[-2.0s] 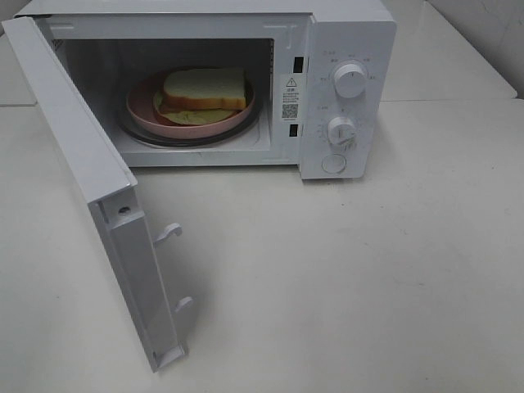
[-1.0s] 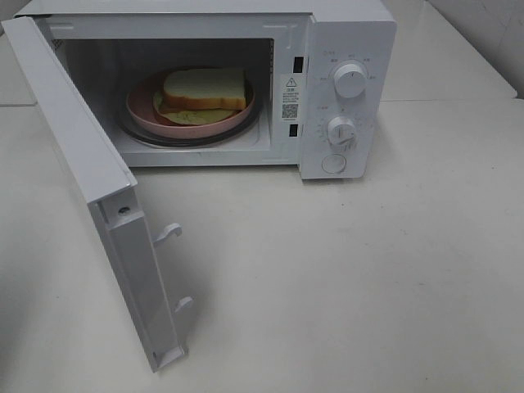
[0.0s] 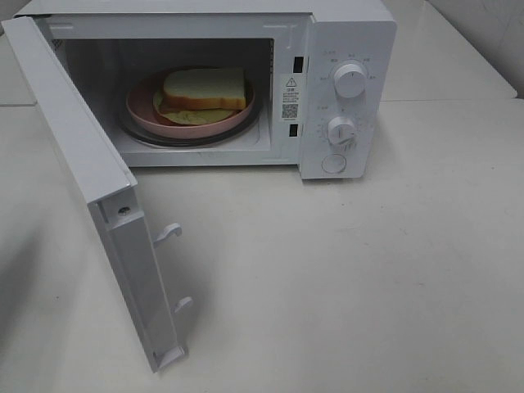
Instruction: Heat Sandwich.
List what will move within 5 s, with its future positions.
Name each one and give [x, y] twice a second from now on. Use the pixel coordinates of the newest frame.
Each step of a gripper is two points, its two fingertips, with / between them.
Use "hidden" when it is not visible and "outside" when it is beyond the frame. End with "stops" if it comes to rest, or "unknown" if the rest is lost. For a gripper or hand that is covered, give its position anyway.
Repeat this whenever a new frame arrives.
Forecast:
white microwave door: [92, 182] [123, 165] [154, 149] [170, 117] [172, 106] [172, 106] [172, 104] stops
left gripper: outside outside [84, 110]/[88, 115] [136, 91]/[141, 95] [194, 83]/[200, 87] [230, 78]/[236, 81] [245, 73]/[250, 77] [259, 69]/[265, 72] [255, 77]/[261, 80] [224, 103]/[229, 106] [219, 181]/[225, 186]

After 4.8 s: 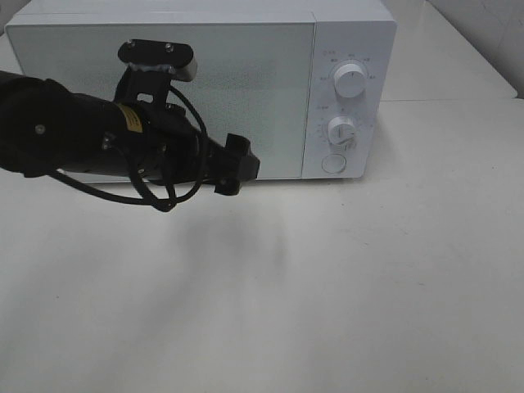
left gripper: [250, 163]/[255, 168] [172, 208]/[178, 213] [126, 235]/[132, 240] outside outside outside outside outside outside outside outside

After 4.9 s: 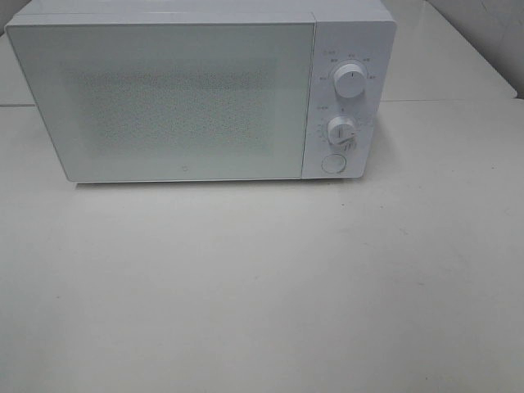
right gripper: outside outside outside outside [499, 67]/[504, 59] [473, 93]/[480, 86] [424, 121]/[448, 120] [374, 145]/[432, 148] [339, 153]/[414, 152] [333, 156]/[408, 154] [323, 139]/[389, 137]

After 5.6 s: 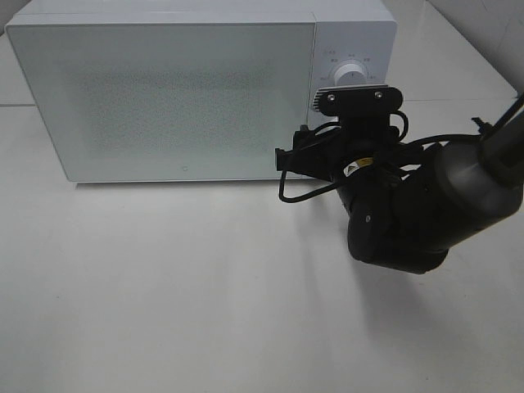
right gripper: [305, 131]/[368, 129] [311, 130]/[368, 129] [317, 129]/[368, 129] [328, 131]/[355, 131] [328, 131]/[355, 131] [329, 126]/[354, 136] [336, 122]/[347, 140] [343, 118]/[340, 144] [344, 118]/[338, 144] [346, 117]/[337, 148] [346, 112]/[333, 164]

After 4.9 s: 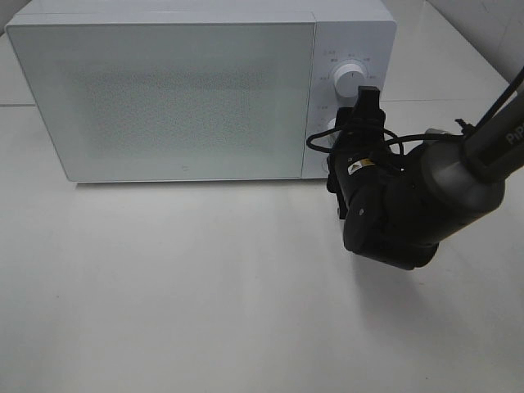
right gripper: [346, 112]/[333, 162] [346, 109]/[333, 170] [330, 136]/[352, 196] [321, 172]/[369, 214] [337, 220]/[383, 224] [405, 245]/[413, 241] outside outside outside outside outside

